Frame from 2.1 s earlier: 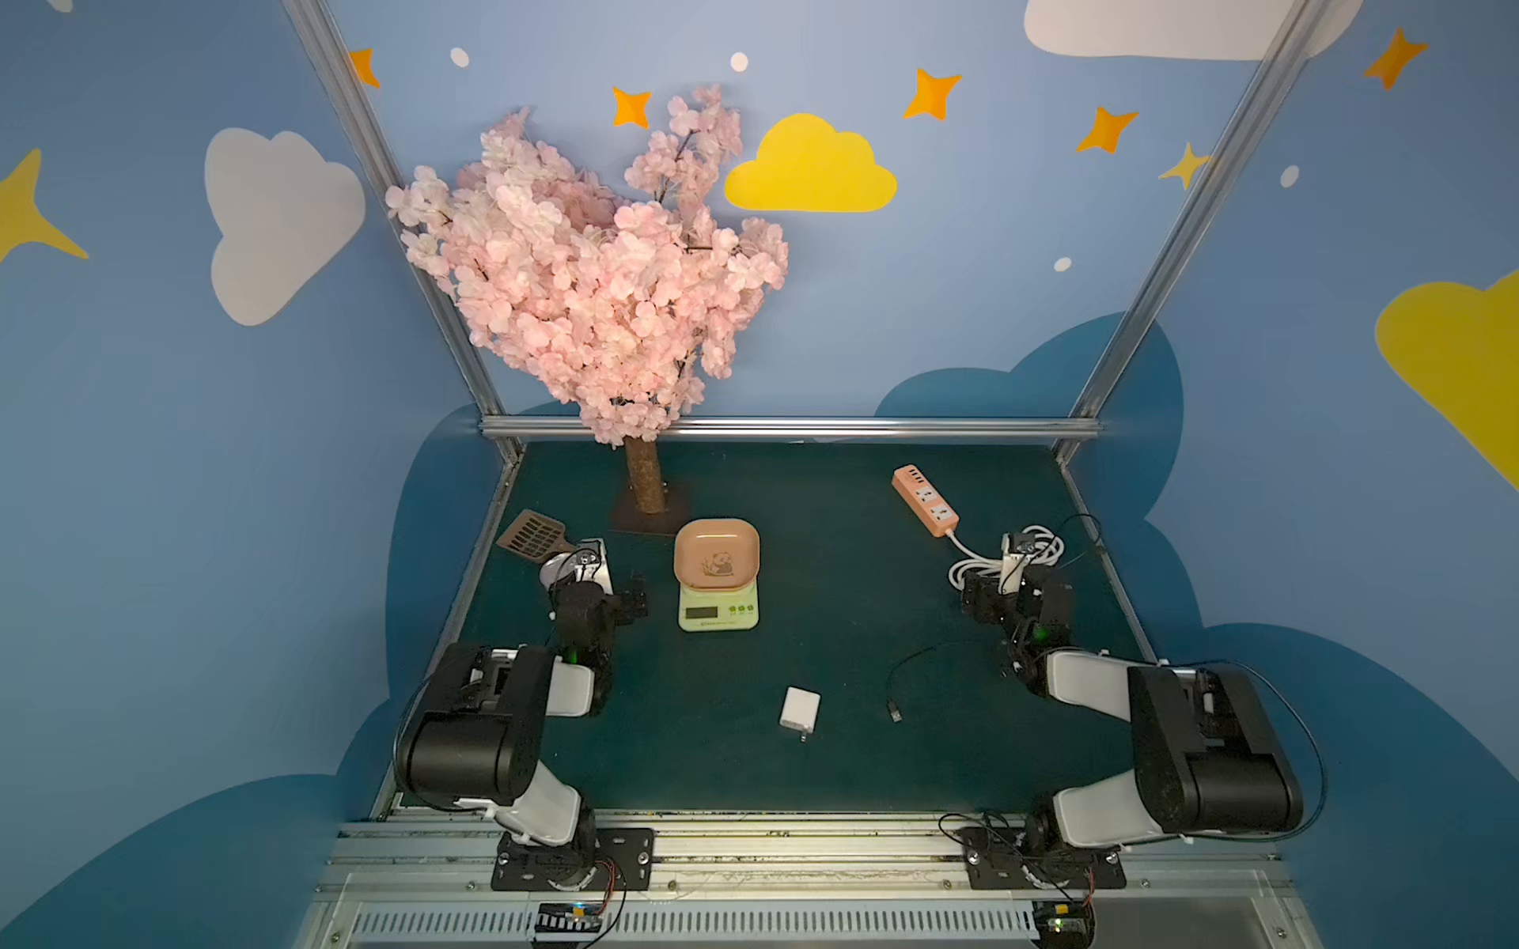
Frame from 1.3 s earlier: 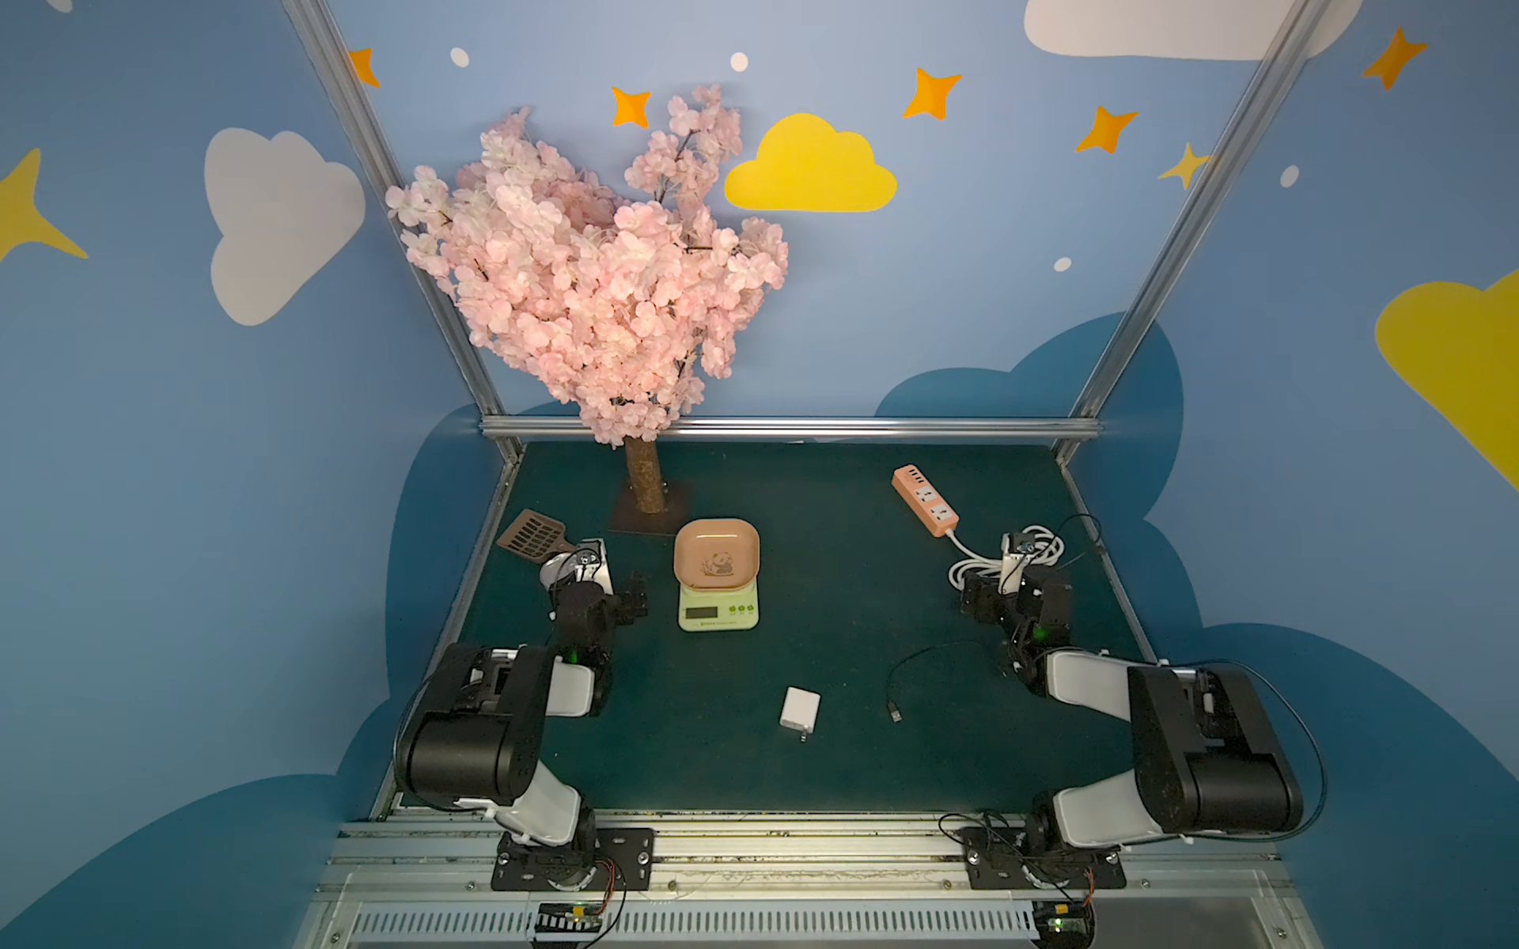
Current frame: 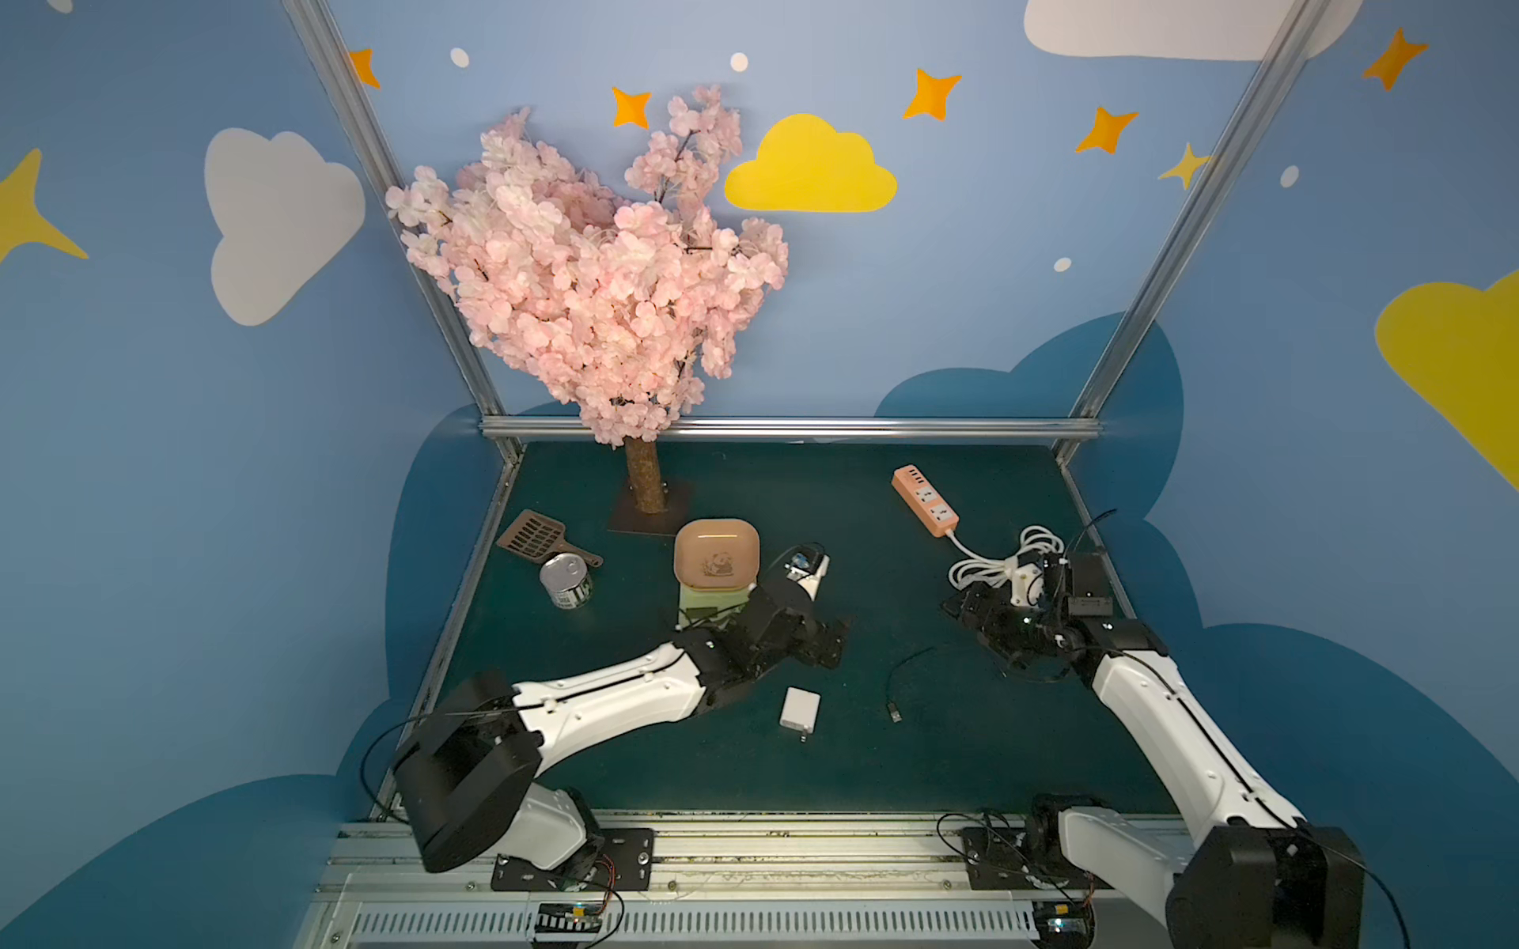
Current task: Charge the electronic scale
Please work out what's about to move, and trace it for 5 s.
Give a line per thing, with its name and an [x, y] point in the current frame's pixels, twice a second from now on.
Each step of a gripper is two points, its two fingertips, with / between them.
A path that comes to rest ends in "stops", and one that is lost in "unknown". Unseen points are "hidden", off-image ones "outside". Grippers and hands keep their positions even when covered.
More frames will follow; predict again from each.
short black USB cable: [897, 676] [897, 676] [897, 676] [895, 669] [890, 652] [886, 641] [889, 651] [883, 652] [882, 649] [880, 642] [888, 635]
left gripper: [793, 622]/[845, 629] [878, 698]/[906, 704] [887, 707]/[902, 709] [877, 689]/[886, 693] [845, 645]/[851, 650] [823, 611]/[826, 618] [838, 614]/[838, 622] [840, 614]/[840, 622] [834, 608]/[836, 622] [810, 586]/[824, 623] [825, 597]/[833, 622]
right gripper: [954, 607]/[997, 631] [950, 648]/[987, 679] [952, 646]/[986, 678] [939, 634]/[964, 667] [906, 611]/[911, 643] [878, 595]/[868, 624] [865, 602]/[863, 624] [857, 600]/[858, 623] [850, 606]/[852, 617] [855, 599]/[858, 608] [870, 595]/[871, 602]

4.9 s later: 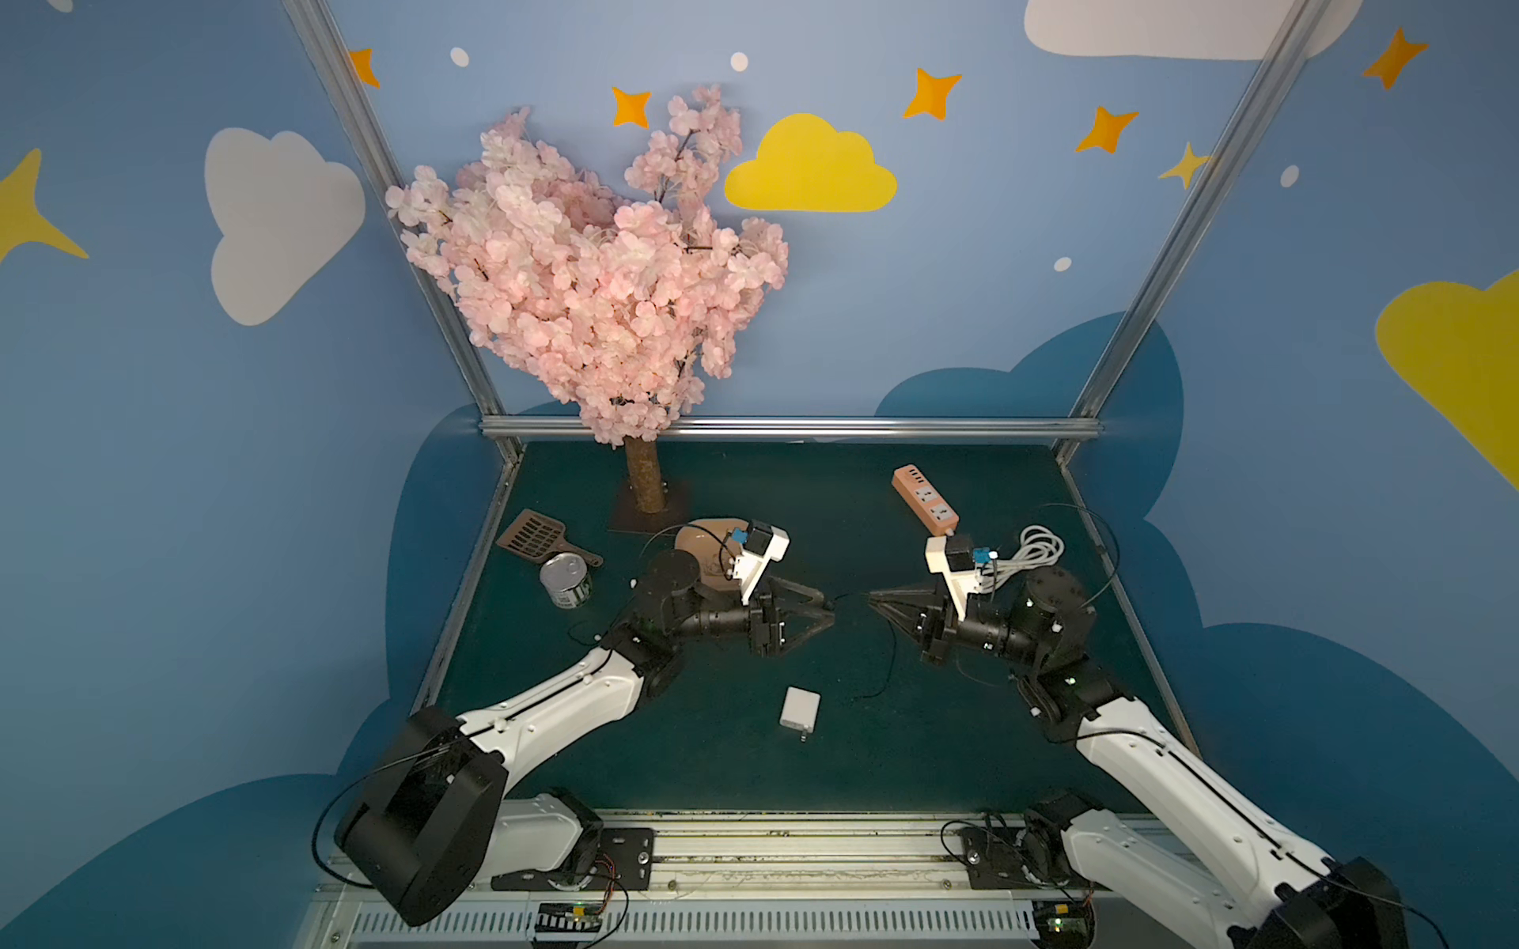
short black USB cable: [888, 636] [890, 634] [890, 631] [895, 643] [871, 631] [883, 662] [871, 670] [876, 679] [876, 679] [883, 675] [892, 657]
left gripper: [824, 595]/[833, 622] [830, 605]/[833, 622] [833, 610]/[833, 619] [835, 612]/[835, 619] [833, 619]/[833, 626] [835, 631]/[835, 638] [835, 641]/[835, 648] [836, 645]/[836, 652] [838, 646]/[838, 653] [834, 641]/[839, 656] [816, 610]/[843, 664]
right gripper: [869, 595]/[871, 603] [873, 592]/[873, 599] [876, 588]/[876, 598] [871, 600]/[871, 610] [873, 593]/[873, 619] [862, 610]/[864, 633] [844, 625]/[845, 644] [838, 635]/[841, 652] [836, 641]/[839, 652] [839, 639]/[841, 648] [845, 617]/[847, 624]

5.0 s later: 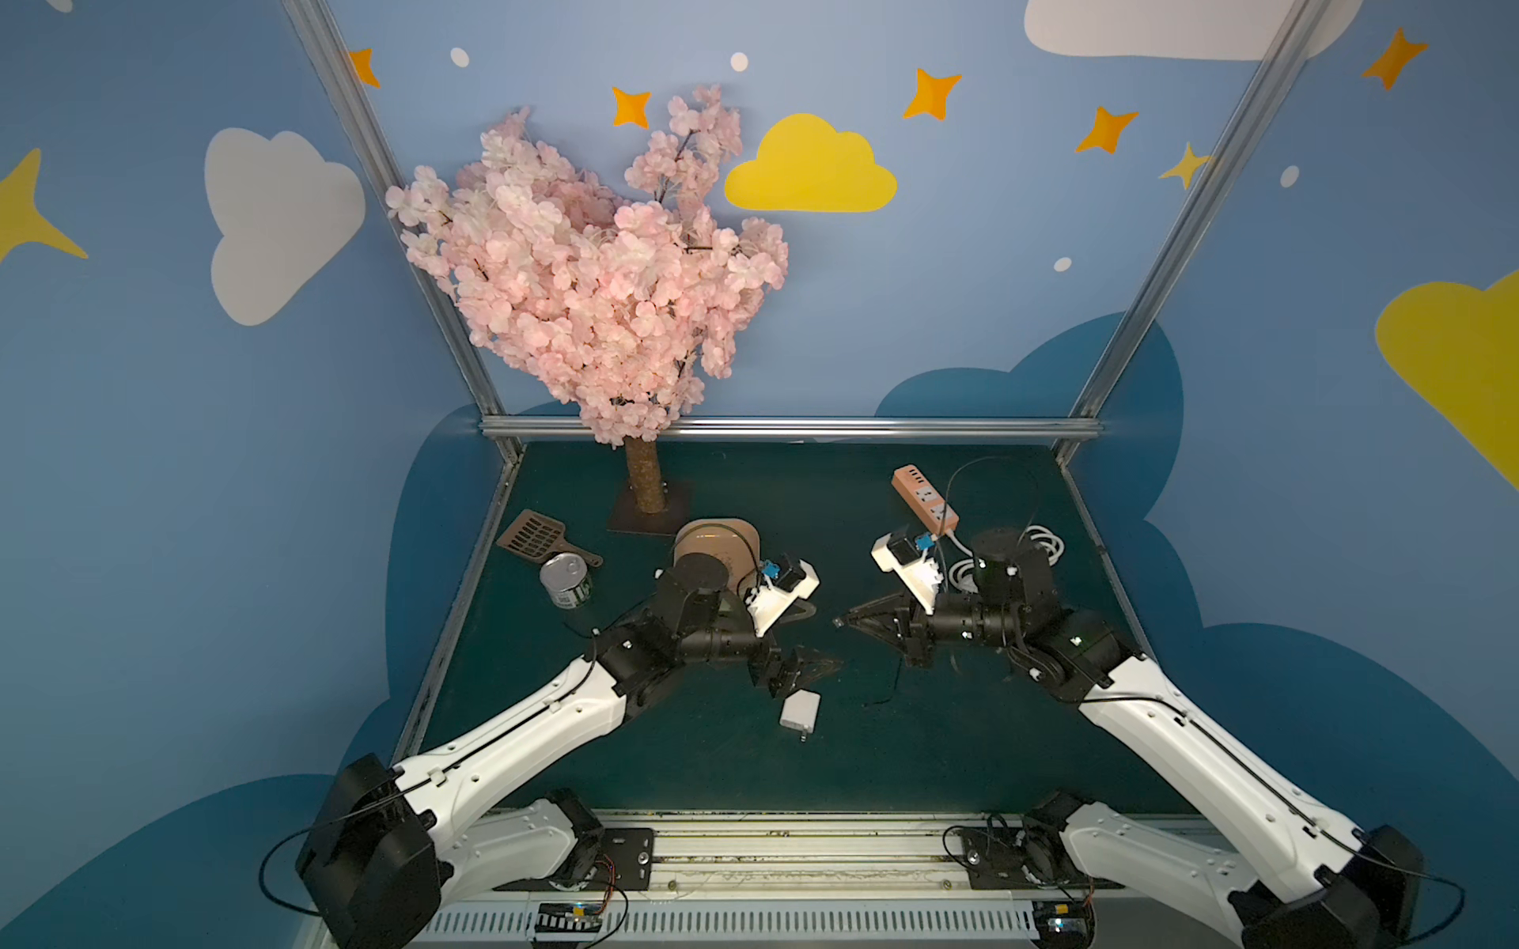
short black USB cable: [892, 657] [935, 662] [940, 671] [930, 676] [916, 681] [921, 690] [919, 683] stops
white charger block: [800, 709] [800, 709] hidden hidden [819, 676] [845, 648] stops
left gripper: [816, 610]/[843, 664] [778, 693]/[828, 705] [786, 714]/[828, 721] [789, 699]/[822, 709] [807, 664]/[828, 690] [833, 636]/[850, 664] [843, 636]/[857, 667] stops
right gripper: [845, 617]/[847, 624] [904, 610]/[907, 617] [909, 622]/[911, 629] [893, 629]/[895, 636] [873, 641]/[876, 648] [876, 648]/[878, 655] [876, 641]/[878, 648] stops

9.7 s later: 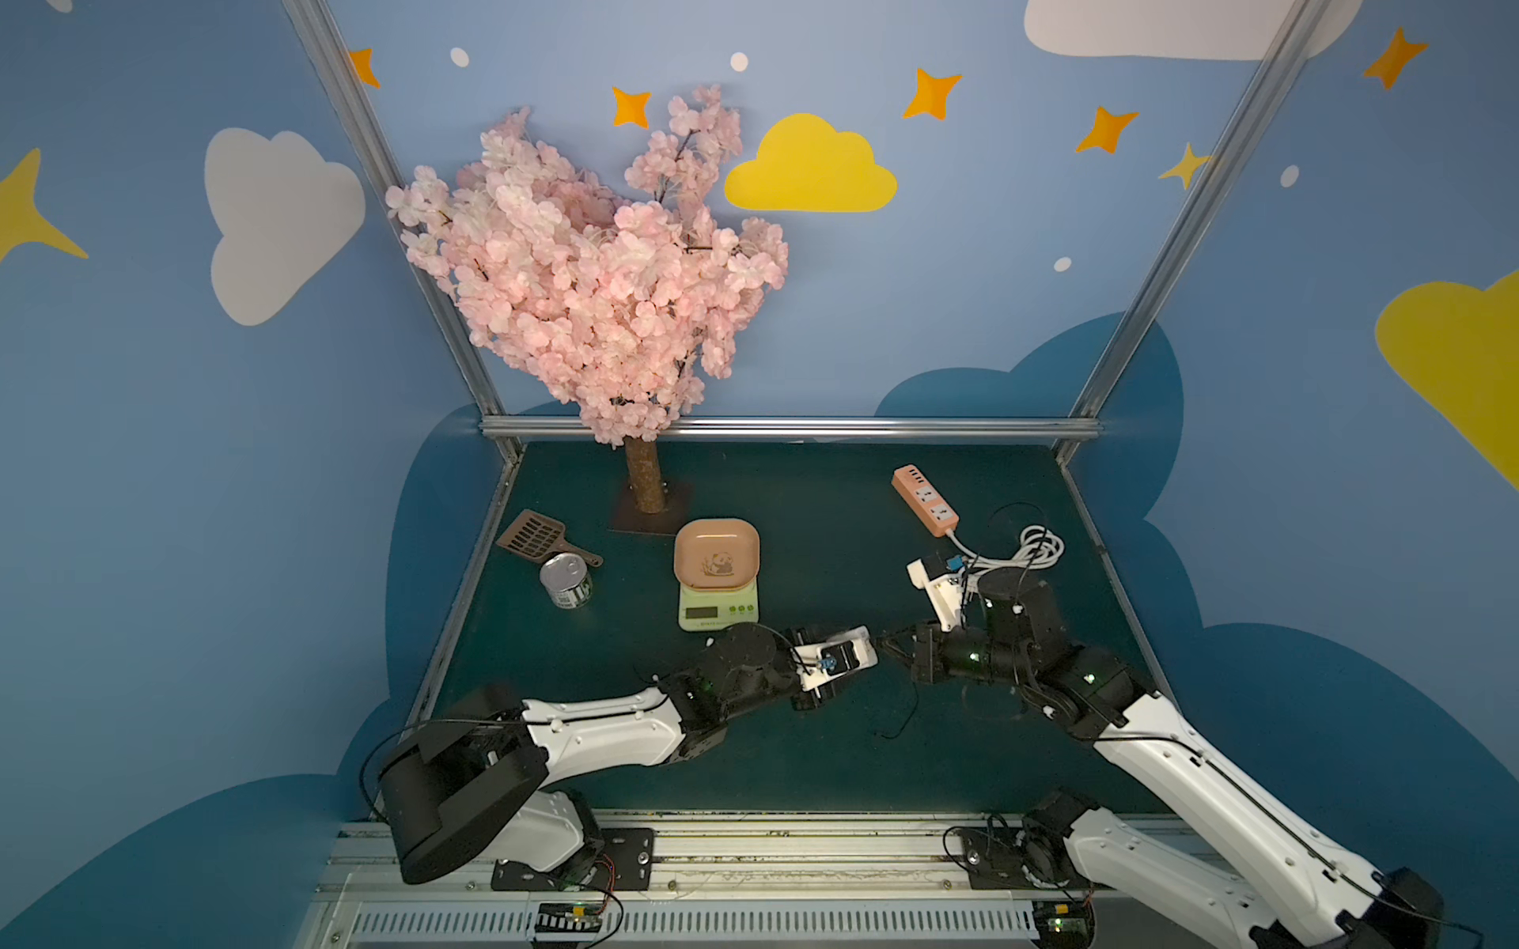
orange power strip: [923, 501] [923, 501] [923, 501] [923, 501] [923, 501] [923, 501] [916, 513] [903, 534] [890, 556] stops
right gripper: [881, 636]/[883, 643] [882, 633]/[883, 649] [883, 630]/[883, 655] [894, 563]/[906, 590] [909, 491]/[929, 519] [911, 472]/[931, 492] [901, 484]/[919, 499] [889, 503]/[905, 519] [876, 523]/[891, 539] [872, 557]/[884, 576] [870, 594]/[879, 616]

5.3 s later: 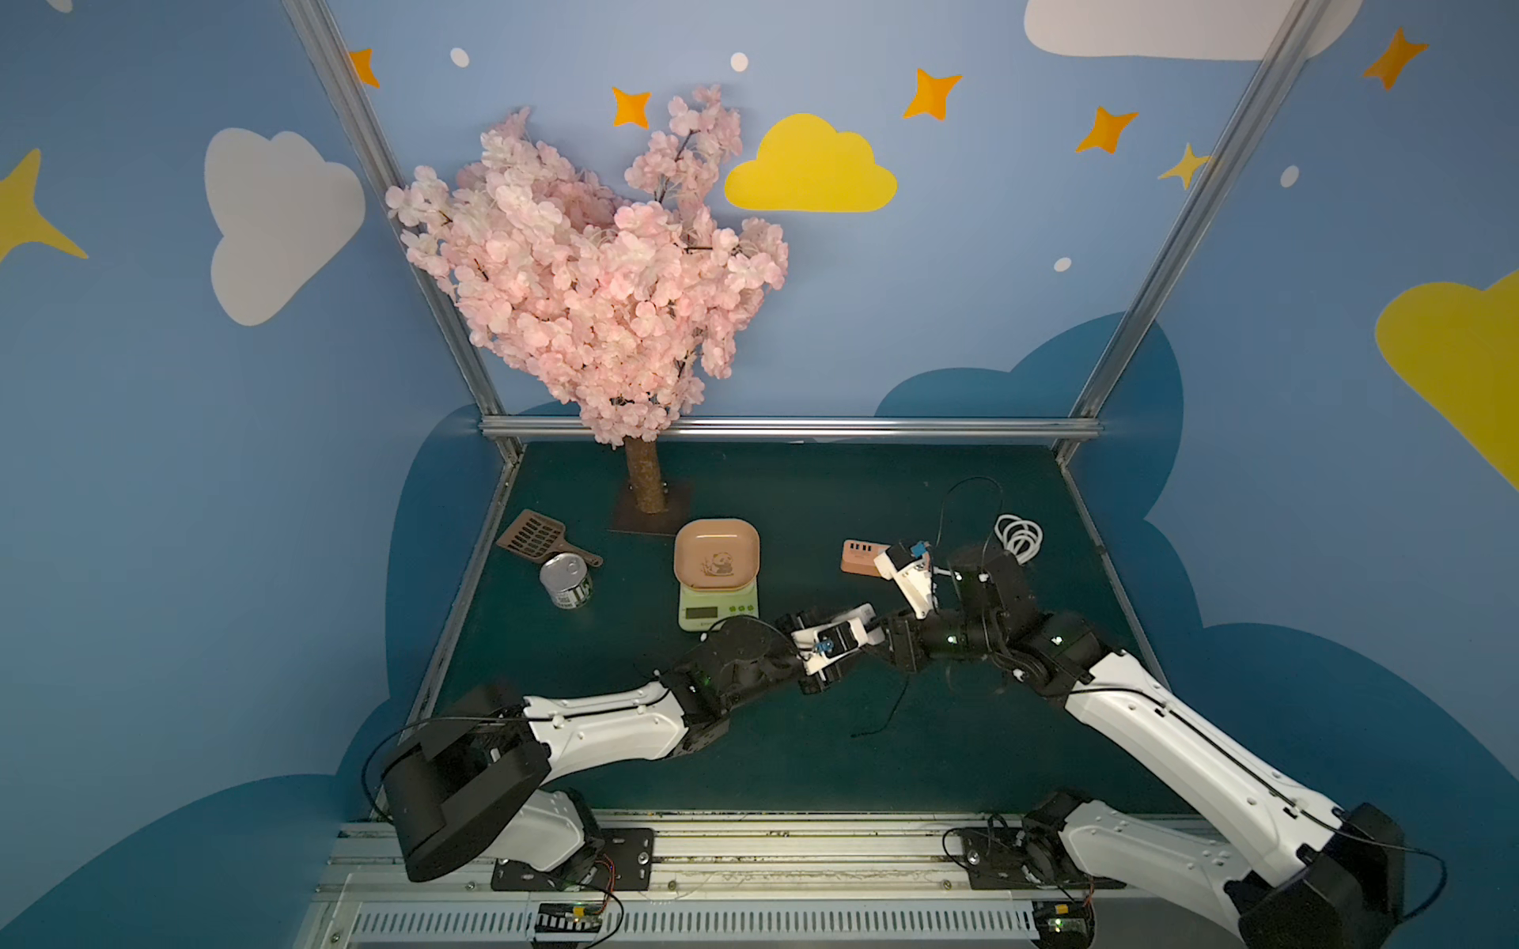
short black USB cable: [904, 679] [926, 650] [923, 629] [919, 618] stops
white charger block: [864, 626] [883, 598] [888, 565] [885, 549] stops
left gripper: [850, 614]/[866, 645] [819, 603]/[859, 660] [800, 600]/[840, 660] stops
right gripper: [869, 617]/[876, 641] [873, 588]/[888, 612] [878, 555]/[890, 579] [876, 542]/[890, 563] stops

